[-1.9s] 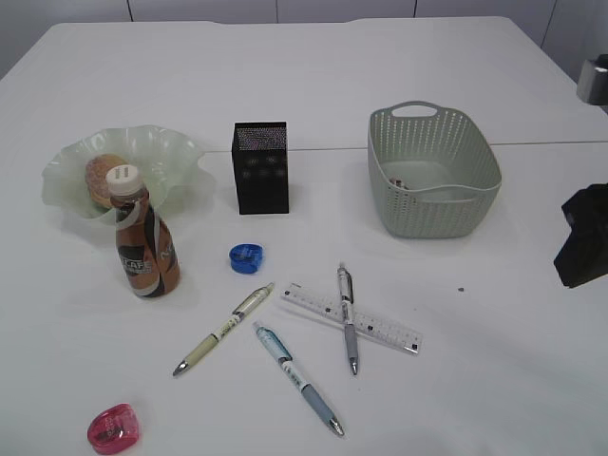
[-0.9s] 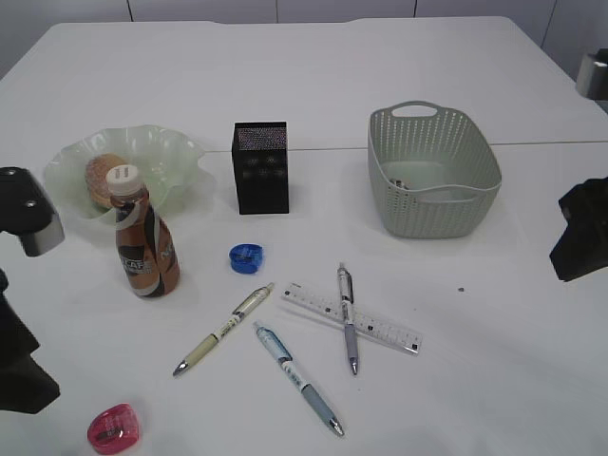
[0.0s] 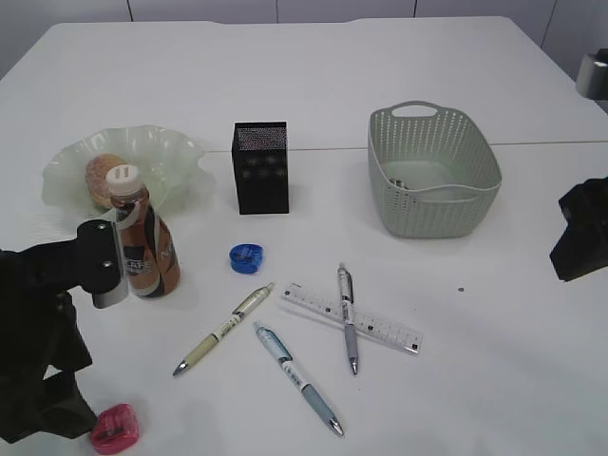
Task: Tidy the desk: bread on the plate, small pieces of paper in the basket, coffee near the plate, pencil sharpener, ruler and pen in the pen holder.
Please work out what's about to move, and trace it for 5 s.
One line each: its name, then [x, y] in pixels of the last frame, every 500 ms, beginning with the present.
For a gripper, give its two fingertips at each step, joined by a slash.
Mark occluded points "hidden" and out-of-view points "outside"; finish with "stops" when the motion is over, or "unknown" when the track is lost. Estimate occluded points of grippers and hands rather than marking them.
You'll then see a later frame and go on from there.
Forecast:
pink pencil sharpener: [114, 428] [114, 428] [114, 428] [114, 428] [114, 428] [114, 428] [114, 428] [114, 428] [121, 416] [134, 387] [168, 231]
robot's left gripper: [77, 374]/[81, 427] [109, 362]/[112, 416] [112, 379]/[116, 432] [116, 392]/[121, 443] [111, 383]/[116, 434] [111, 390]/[117, 440] [110, 402]/[116, 451] [114, 404]/[121, 453] [114, 413]/[119, 445] [129, 384]/[137, 415] [157, 228]/[181, 244]

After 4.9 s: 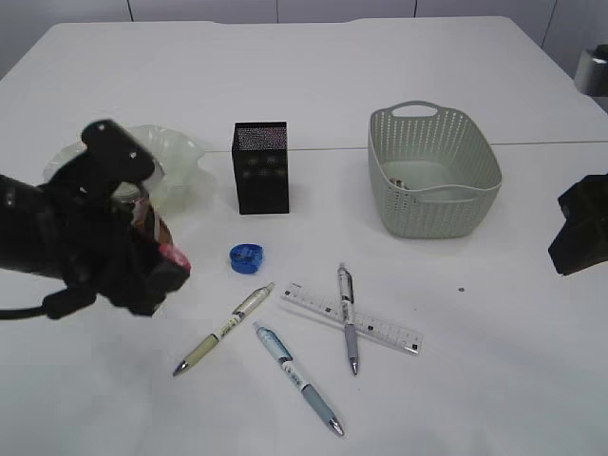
pink pencil sharpener: [168, 262] [167, 132] [193, 79] [222, 84] [246, 105] hidden hidden hidden hidden hidden hidden
robot's left gripper: [159, 264]/[179, 285] [154, 136]/[183, 150] [180, 76]/[208, 89] [210, 80]/[236, 91] [239, 105]/[264, 114] [236, 106]/[267, 118] [234, 103]/[267, 116] [249, 82]/[278, 94] [164, 162]/[188, 179] [81, 201]/[112, 217] [5, 173]/[41, 186]
robot's right gripper: [562, 262]/[606, 256] [562, 262]/[606, 256] [561, 261]/[606, 256] [559, 257]/[605, 252] [558, 254]/[603, 249] [558, 254]/[603, 249] [558, 254]/[603, 249] [560, 254]/[605, 248] [561, 254]/[606, 248] [545, 190]/[591, 189] [504, 195]/[549, 193]

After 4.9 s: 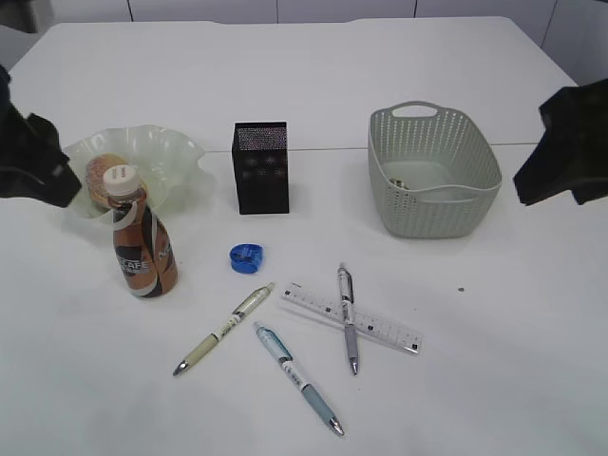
robot's left gripper: [27, 177]/[63, 191] outside outside outside outside outside outside outside outside stops
robot's right gripper: [524, 191]/[569, 191] [362, 153]/[403, 147] [248, 161]/[288, 159] [210, 199]/[248, 205] [221, 234]/[255, 240] [231, 245]/[264, 250] [228, 249]/[261, 255] [232, 245]/[264, 251] [231, 244]/[263, 250] [231, 257]/[262, 262] [234, 255]/[262, 260]

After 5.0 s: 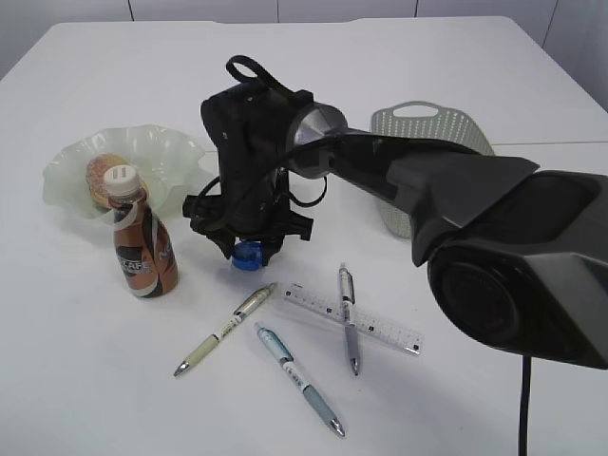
blue pencil sharpener: [248, 255] [227, 171] [242, 146] [268, 113] [280, 104] [284, 109] [280, 111] [271, 111] [264, 115] [263, 120] [267, 123]
robot's right gripper: [232, 250]/[260, 255] [216, 163]/[245, 169] [224, 138]/[254, 143] [255, 107]/[284, 112] [274, 94]/[301, 95] [274, 95]/[298, 97] [269, 121]/[292, 123] [259, 111]/[281, 114] [250, 111]/[272, 115] [248, 115]/[272, 119] [251, 120]/[275, 123]

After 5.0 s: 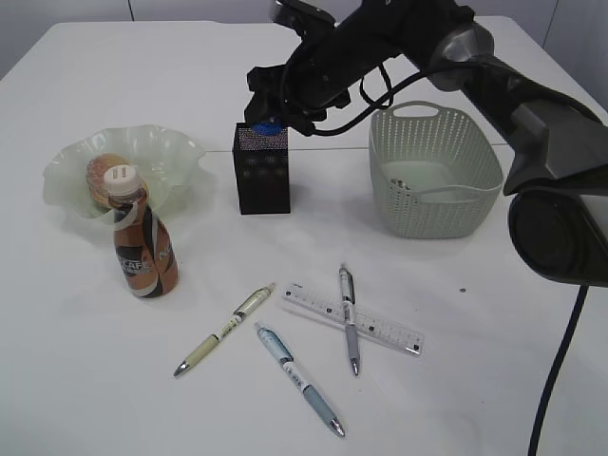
robot's right gripper: [251, 120]/[275, 123] [249, 121]/[278, 125] [267, 95]/[300, 103] [290, 65]/[327, 73] [335, 118]/[378, 118] [360, 244]/[402, 228] [341, 306]/[368, 277] [300, 302]/[317, 269] [299, 314]/[313, 281] [294, 301]/[310, 269] [298, 310]/[315, 278]

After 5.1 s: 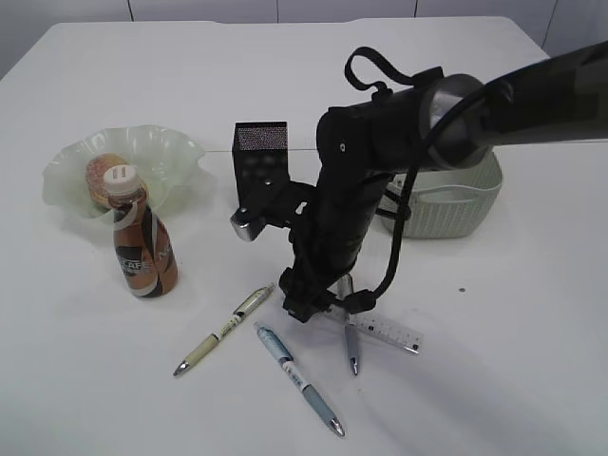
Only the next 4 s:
clear plastic ruler: [351, 318] [353, 319] [351, 316] [342, 283] [327, 215] [294, 137] [279, 72] [271, 65] [268, 83]
robot's right gripper: [299, 315]/[316, 283] [305, 314]/[319, 286] [308, 313]/[317, 295] [291, 274]/[301, 258] [295, 195]/[309, 185] [259, 108]/[274, 101] [264, 36]/[277, 33] [255, 25]/[267, 20] [256, 40]/[268, 35]

